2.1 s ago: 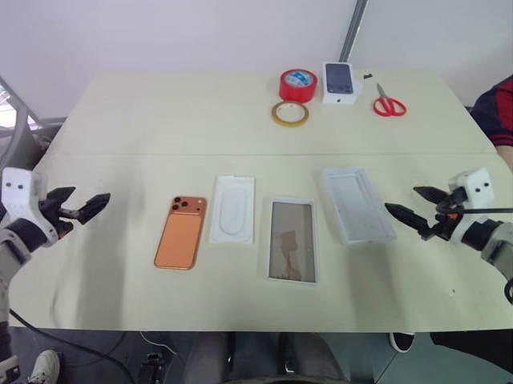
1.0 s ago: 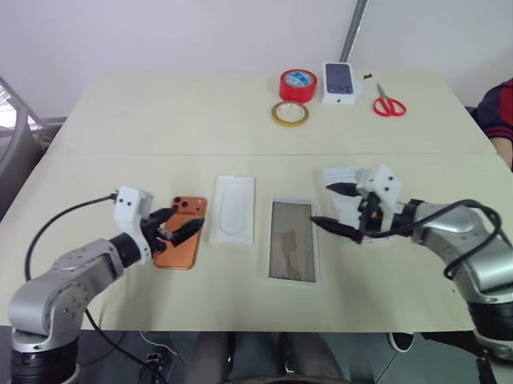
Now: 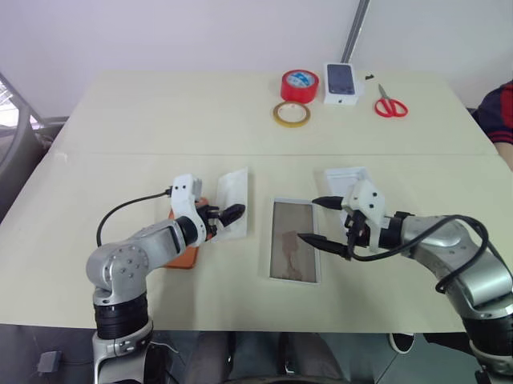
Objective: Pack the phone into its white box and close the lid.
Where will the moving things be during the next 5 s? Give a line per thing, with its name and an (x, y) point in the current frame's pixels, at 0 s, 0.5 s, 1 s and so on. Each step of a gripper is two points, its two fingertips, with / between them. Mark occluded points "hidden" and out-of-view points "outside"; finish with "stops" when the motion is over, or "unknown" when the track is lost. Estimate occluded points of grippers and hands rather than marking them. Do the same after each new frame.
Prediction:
white insert tray: (230, 206) (234, 206) (237, 207) (241, 204) (238, 196) (231, 187) (227, 181) (236, 189) (240, 187) (259, 195) (273, 201)
white box base with brown interior: (293, 240) (293, 240) (293, 240) (293, 240) (291, 235) (289, 229) (288, 226) (285, 223) (279, 210) stops
left gripper: (245, 206)/(224, 211) (245, 204)/(226, 210) (245, 201)/(227, 209) (230, 201)/(230, 214) (225, 192)/(226, 207) (218, 184)/(218, 200) (213, 180)/(212, 196) (222, 186)/(219, 204) (227, 185)/(222, 203) (246, 191)/(243, 208) (261, 191)/(257, 206)
right gripper: (297, 234)/(311, 201) (296, 236)/(309, 202) (294, 238)/(307, 203) (293, 267)/(299, 226) (290, 281)/(291, 260) (284, 257)/(286, 253) (282, 246)/(283, 237) (286, 278)/(286, 256) (282, 247)/(285, 237) (298, 234)/(303, 207) (308, 224)/(314, 203)

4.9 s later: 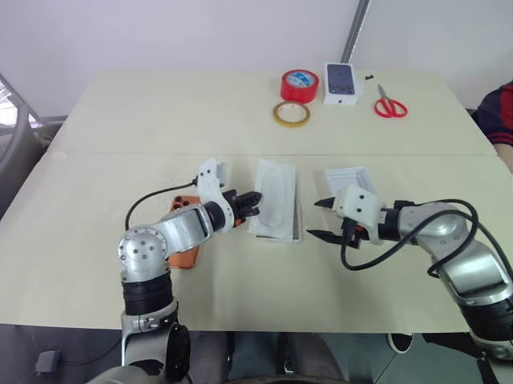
orange phone: (180, 232) (180, 232) (180, 232) (180, 232) (180, 232) (180, 232) (180, 232) (180, 232) (187, 231) (197, 230) (194, 230)
left gripper: (261, 194)/(259, 210) (258, 180)/(248, 190) (231, 209)/(211, 196) (224, 236)/(208, 216) (228, 230)/(211, 211) (232, 228)/(214, 209) (232, 229)/(214, 210) (178, 211)/(163, 214) (185, 222)/(168, 228) (211, 226)/(187, 234) (209, 223)/(187, 235)
right gripper: (306, 230)/(313, 204) (313, 199)/(315, 197) (284, 184)/(286, 181) (276, 190)/(278, 186) (283, 190)/(285, 186) (271, 222)/(273, 218) (259, 223)/(261, 219) (232, 218)/(234, 214) (220, 226)/(221, 222) (218, 232)/(219, 228) (215, 232)/(216, 228)

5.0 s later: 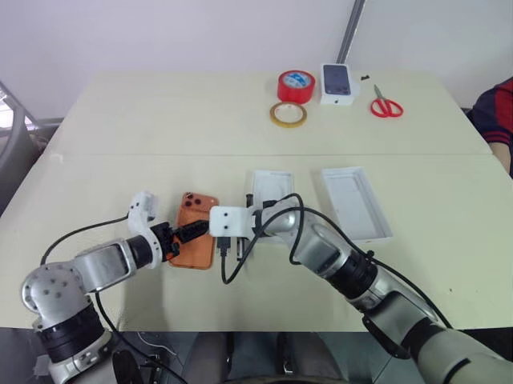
orange phone: (194, 230) (196, 232) (198, 199) (254, 198) (269, 203) (272, 206) (272, 206) (282, 210) (324, 229) (347, 241) (340, 239)
white insert tray: (273, 206) (273, 206) (275, 206) (272, 206) (273, 207) (272, 207) (272, 207) (282, 211) (324, 229) (347, 241) (341, 239)
white box base with brown interior: (273, 207) (273, 207) (275, 207) (272, 207) (273, 208) (272, 208) (272, 208) (282, 212) (324, 230) (347, 241) (341, 240)
white box lid with phone picture: (358, 205) (358, 205) (358, 205) (358, 205) (358, 205) (358, 205) (358, 205) (361, 206) (376, 210) (390, 209) (385, 208)
left gripper: (209, 223)/(187, 235) (200, 229)/(192, 237) (198, 195)/(192, 203) (255, 193)/(248, 201) (270, 199)/(264, 206) (275, 188)/(258, 197) (237, 193)/(229, 196) (261, 207)/(257, 210) (300, 224)/(297, 226) (313, 234)/(310, 235) (275, 214)/(273, 216)
right gripper: (215, 232)/(216, 228) (216, 232)/(217, 228) (256, 189)/(257, 186) (311, 202)/(312, 200) (314, 204)/(315, 202) (312, 206)/(313, 204) (310, 210)/(311, 207) (306, 217)/(308, 214) (343, 235)/(345, 231) (364, 239)/(367, 233) (368, 223)/(377, 208)

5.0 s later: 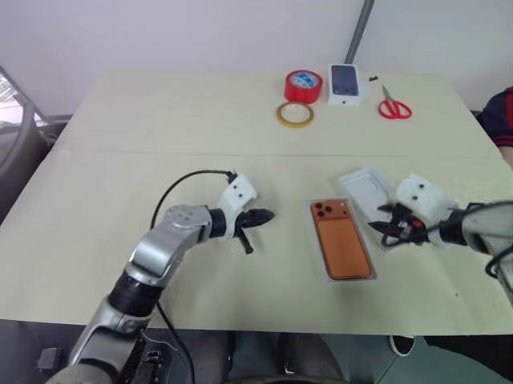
white box lid with phone picture: (385, 208) (385, 208) (385, 208) (337, 206) (290, 205) (302, 222) (325, 226) (325, 227) (337, 230) (349, 238) (347, 238)
left gripper: (275, 214)/(273, 216) (280, 216)/(277, 218) (284, 223)/(281, 225) (271, 206)/(268, 208) (257, 188)/(255, 190) (288, 208)/(285, 210) (322, 215)/(320, 218) (279, 208)/(277, 210) (306, 222)/(304, 224) (317, 233)/(315, 234) (317, 229)/(314, 232)
right gripper: (368, 223)/(377, 208) (367, 224)/(383, 209) (355, 214)/(370, 210) (315, 207)/(327, 206) (276, 201)/(285, 203) (300, 194)/(309, 199) (352, 194)/(366, 185) (356, 209)/(358, 206) (357, 213)/(359, 210) (366, 221)/(369, 218) (366, 221)/(368, 218)

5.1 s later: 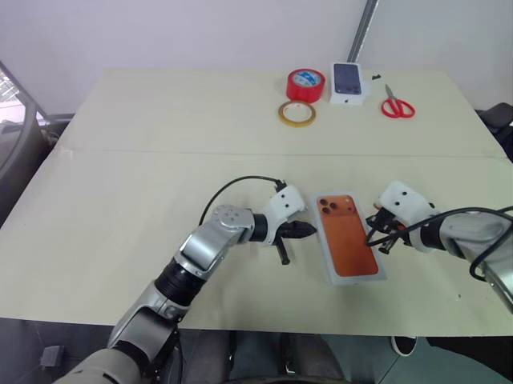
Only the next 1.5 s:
left gripper: (317, 229)/(314, 231) (316, 224)/(314, 226) (314, 213)/(311, 216) (277, 181)/(274, 183)
right gripper: (366, 221)/(368, 218) (366, 230)/(368, 228) (354, 246)/(356, 244) (349, 199)/(350, 197)

